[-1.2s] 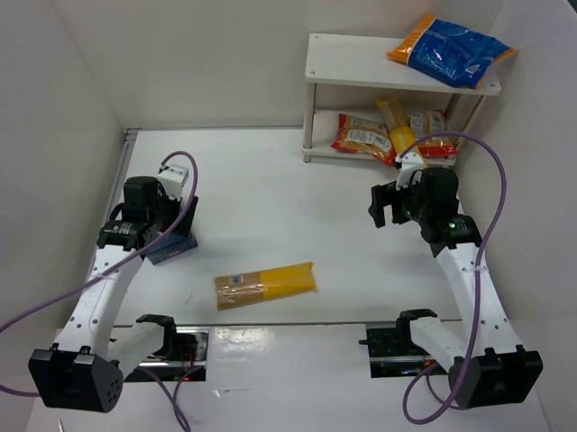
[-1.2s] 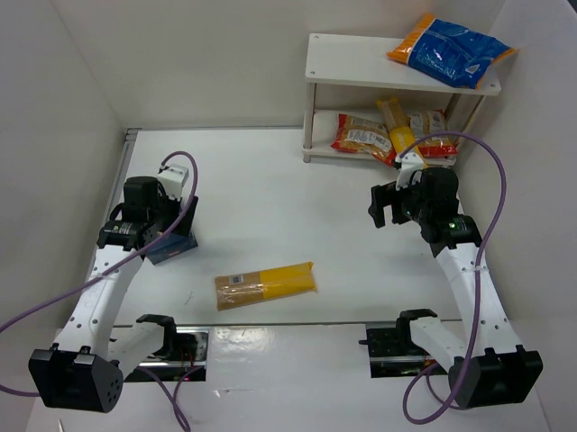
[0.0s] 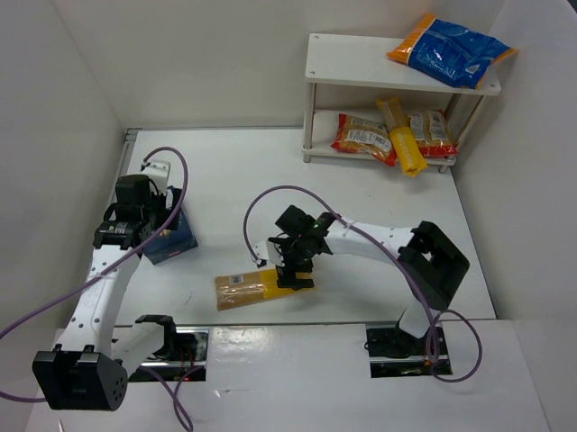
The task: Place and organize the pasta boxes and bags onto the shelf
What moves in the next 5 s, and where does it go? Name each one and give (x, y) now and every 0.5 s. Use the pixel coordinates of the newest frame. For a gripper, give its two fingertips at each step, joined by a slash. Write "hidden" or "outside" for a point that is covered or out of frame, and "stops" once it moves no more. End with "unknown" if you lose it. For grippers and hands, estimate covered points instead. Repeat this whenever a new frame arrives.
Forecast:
yellow spaghetti bag: (265, 285) (265, 285) (264, 289) (274, 263) (287, 231) (293, 182) (312, 123) (337, 93) (355, 78) (368, 66) (372, 54)
robot's left gripper: (137, 208)/(171, 214) (137, 209)/(171, 214) (138, 210)/(172, 215) (139, 210)/(173, 215) (137, 208)/(172, 213) (137, 209)/(172, 213) (142, 210)/(175, 215) stops
robot's right gripper: (295, 289)/(288, 261) (283, 294)/(274, 266) (281, 302)/(270, 275) (267, 290)/(265, 283) (288, 244)/(290, 234) (290, 203)/(296, 193) (309, 118)/(319, 108) (339, 97)/(352, 90) (348, 87)/(362, 81) (364, 69)/(379, 65) (366, 57)/(382, 53)

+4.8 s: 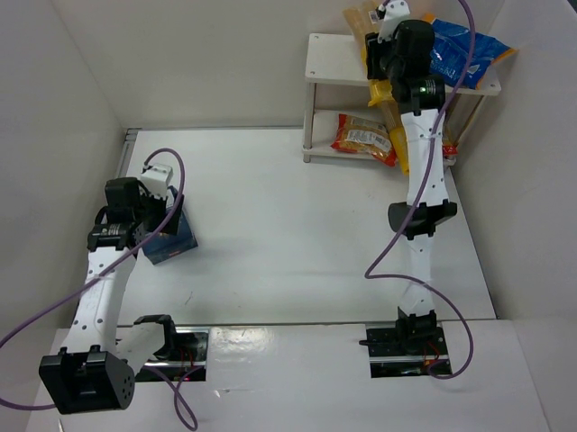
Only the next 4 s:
robot's left gripper: (145, 210)/(178, 218) (146, 212)/(178, 220) (148, 212)/(179, 220) (145, 209)/(177, 218) (142, 207)/(176, 216) (136, 211)/(171, 217) (132, 211)/(167, 216) stops
robot's right gripper: (367, 60)/(382, 55) (364, 56)/(383, 51) (361, 38)/(397, 30) (338, 66)/(373, 48) (355, 136)/(389, 124) (376, 211)/(408, 200) (383, 215)/(415, 202) stops

